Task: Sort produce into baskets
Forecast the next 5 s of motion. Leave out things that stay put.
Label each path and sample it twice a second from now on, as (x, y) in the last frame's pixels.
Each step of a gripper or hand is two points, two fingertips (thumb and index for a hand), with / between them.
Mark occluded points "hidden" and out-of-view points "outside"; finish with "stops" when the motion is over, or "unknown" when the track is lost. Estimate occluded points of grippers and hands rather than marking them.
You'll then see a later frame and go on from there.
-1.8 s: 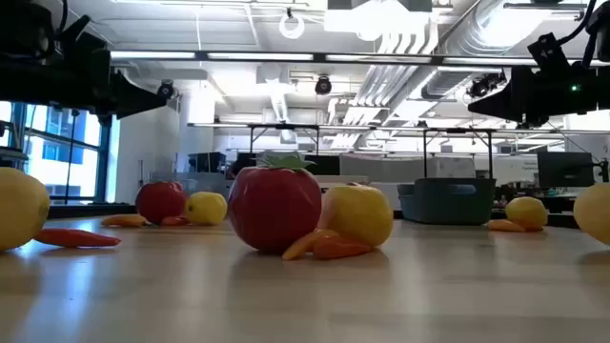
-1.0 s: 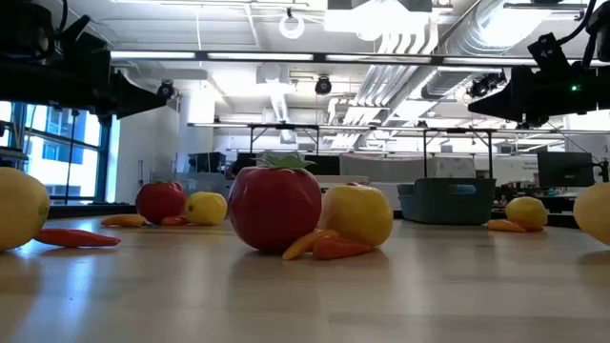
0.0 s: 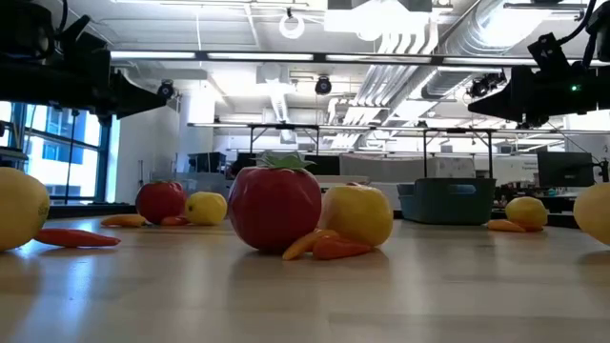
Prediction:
red tomato: (160, 203) (160, 203) (160, 203) (160, 203) (160, 203) (160, 203) (160, 203) (160, 203) (164, 203) (181, 203) (195, 203)
robot's left gripper: (166, 103)/(166, 103) (166, 102)/(166, 102) (166, 91)/(166, 91) (165, 80)/(165, 80) (174, 71)/(174, 71) (197, 66)/(197, 66) (203, 111)/(203, 110) (197, 151)/(193, 148) (173, 168)/(160, 172) (161, 194)/(149, 198) (168, 189)/(157, 194)

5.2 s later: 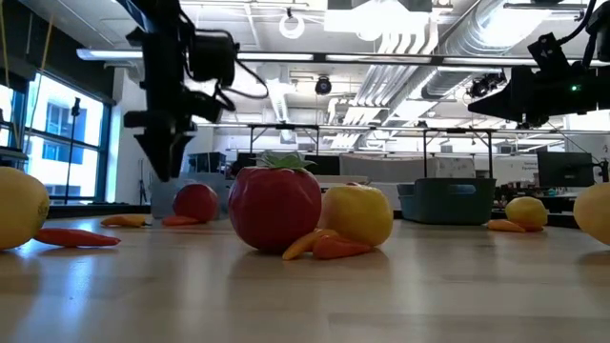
red tomato: (195, 203) (195, 203) (195, 203) (195, 203) (207, 203) (221, 204) (234, 198) (258, 163) (298, 132) (309, 159) (317, 181)
robot's left gripper: (178, 173)/(169, 177) (200, 151)/(199, 152) (189, 170)/(183, 170) (193, 184)/(182, 191) (200, 199)/(193, 201) (214, 201)/(210, 202) (220, 200)/(218, 200) (254, 155)/(256, 154) (293, 130)/(301, 127) (304, 165)/(309, 166) (307, 176)/(312, 178)

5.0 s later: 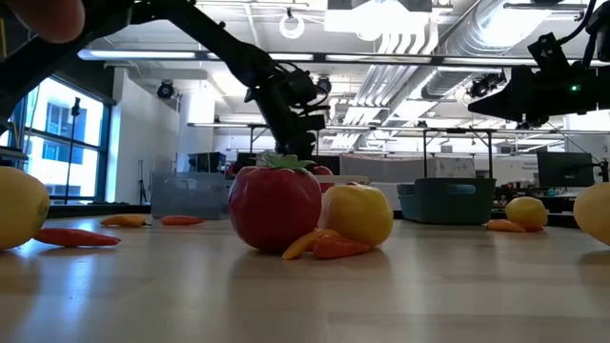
human hand: (65, 33)/(76, 14) (93, 50)/(100, 29) (71, 16)/(81, 4) outside outside outside outside outside outside outside outside
robot's left gripper: (307, 176)/(312, 178) (305, 178)/(310, 180) (303, 177)/(307, 180) (320, 145)/(320, 145) (283, 106)/(283, 106) (260, 93)/(260, 93) (257, 93)/(257, 93) (257, 97)/(257, 97) (256, 102)/(256, 102) (255, 106)/(255, 106) (254, 107)/(254, 107)
robot's right gripper: (469, 109)/(469, 109) (469, 109)/(469, 109) (469, 109)/(469, 109) (469, 109)/(469, 109) (469, 107)/(469, 107) (463, 103)/(463, 105) (436, 116)/(441, 130) (382, 137)/(389, 148) (355, 172)/(364, 176) (357, 189)/(365, 191) (362, 191)/(362, 191)

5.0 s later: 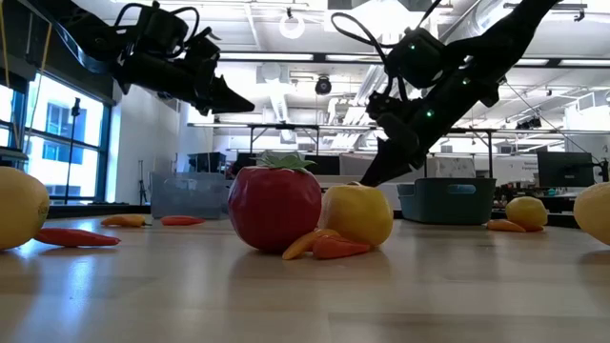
red tomato: (354, 204) (349, 197) (311, 139) (307, 164) (313, 183) stops
robot's left gripper: (254, 107)/(254, 107) (251, 109)/(252, 109) (241, 112)/(241, 112) stops
robot's right gripper: (362, 191)/(362, 191) (350, 179)/(350, 179) (313, 119)/(313, 119) (308, 152)/(308, 152) (313, 173)/(313, 173) (313, 180)/(315, 180) (310, 166)/(318, 169) (310, 178)/(311, 178) (316, 163)/(316, 163) (332, 153)/(332, 153) (416, 135)/(416, 135)

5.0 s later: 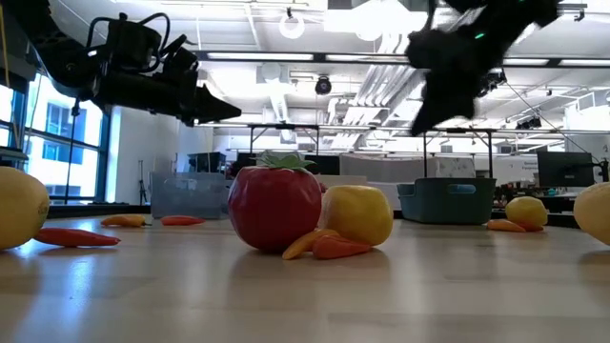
robot's right gripper: (416, 135)/(416, 135) (586, 113)/(589, 133) outside outside outside outside outside outside outside outside (546, 119)/(538, 127)

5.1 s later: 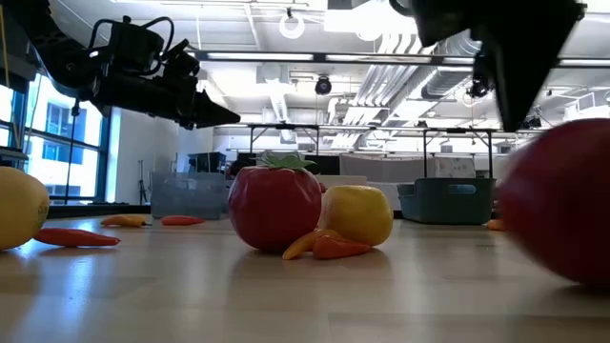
red tomato: (583, 203) (174, 193) hidden hidden hidden (14, 171) hidden hidden hidden hidden hidden
robot's left gripper: (240, 119)/(240, 119) (239, 123)/(239, 123) (237, 136)/(237, 136) (220, 157)/(220, 157) (211, 139)/(211, 139) (177, 110)/(177, 110) (106, 94)/(66, 79) (35, 61)/outside outside outside outside
robot's right gripper: (516, 124)/(511, 130) (492, 104)/(480, 124) (420, 86)/(417, 107) (404, 87)/(401, 106) (397, 94)/(393, 110) (385, 63)/(370, 88) (379, 53)/(359, 79) (383, 56)/(357, 77) stops

